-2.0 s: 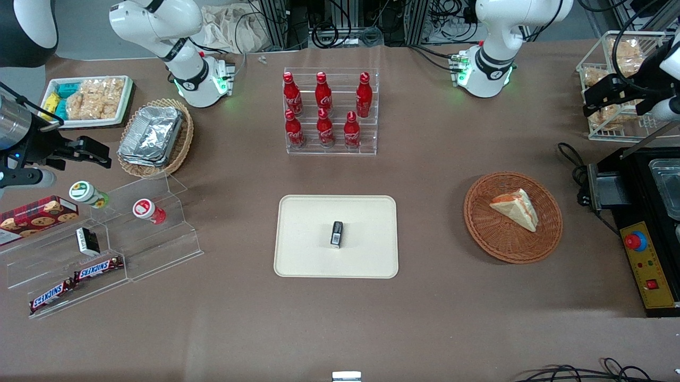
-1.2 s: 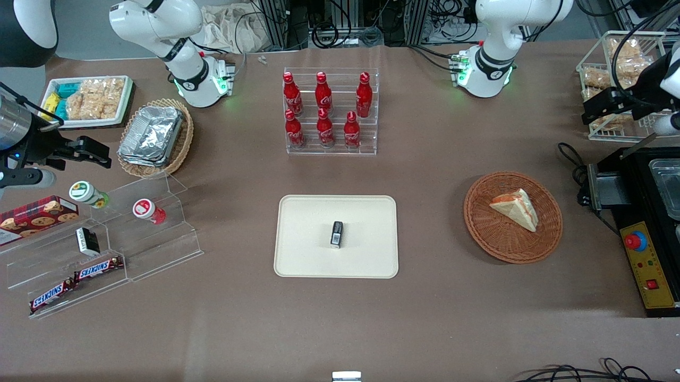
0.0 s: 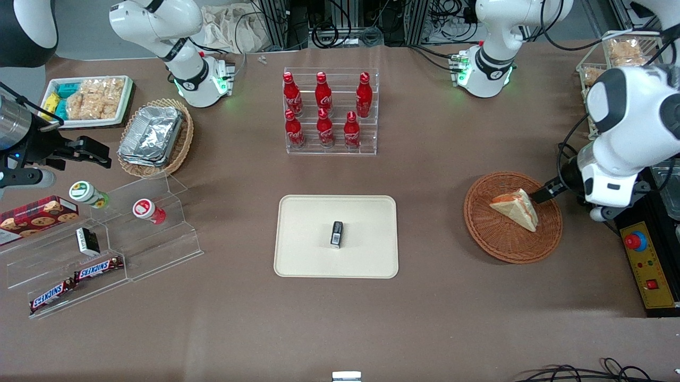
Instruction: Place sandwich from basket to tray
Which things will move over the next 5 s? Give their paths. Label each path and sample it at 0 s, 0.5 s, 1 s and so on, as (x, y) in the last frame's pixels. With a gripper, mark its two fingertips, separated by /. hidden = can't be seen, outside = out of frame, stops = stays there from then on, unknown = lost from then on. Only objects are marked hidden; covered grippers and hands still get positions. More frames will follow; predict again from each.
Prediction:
triangular wrapped sandwich: (516, 209) (516, 209) (516, 209) (516, 209) (516, 209) (516, 209) (516, 209) (516, 209) (518, 210) (527, 207) (533, 199)
gripper: (537, 203)/(562, 185) (522, 218)/(541, 198) (511, 219)/(528, 197) (511, 218)/(526, 196) (515, 216)/(530, 193) (514, 213)/(529, 190) (512, 212)/(527, 189) (512, 215)/(526, 193) (513, 212)/(521, 199) (525, 208)/(528, 203) (536, 197)/(540, 193)

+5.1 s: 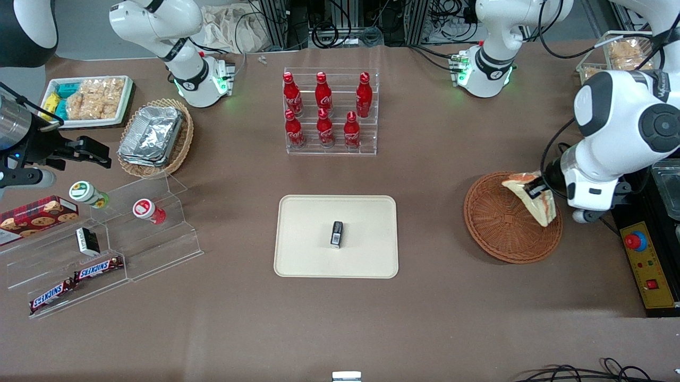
triangular wrapped sandwich: (533, 196) (487, 197) (429, 211) (387, 221) (378, 233) stops
gripper: (531, 194)/(535, 190) (486, 189)/(492, 188) (427, 197)/(433, 197) (385, 208)/(391, 209) (376, 225)/(381, 225) (375, 227)/(381, 228) (374, 228)/(385, 229) (367, 231)/(399, 231) (408, 223)/(444, 221) (467, 203)/(505, 200) (516, 168)/(558, 167)

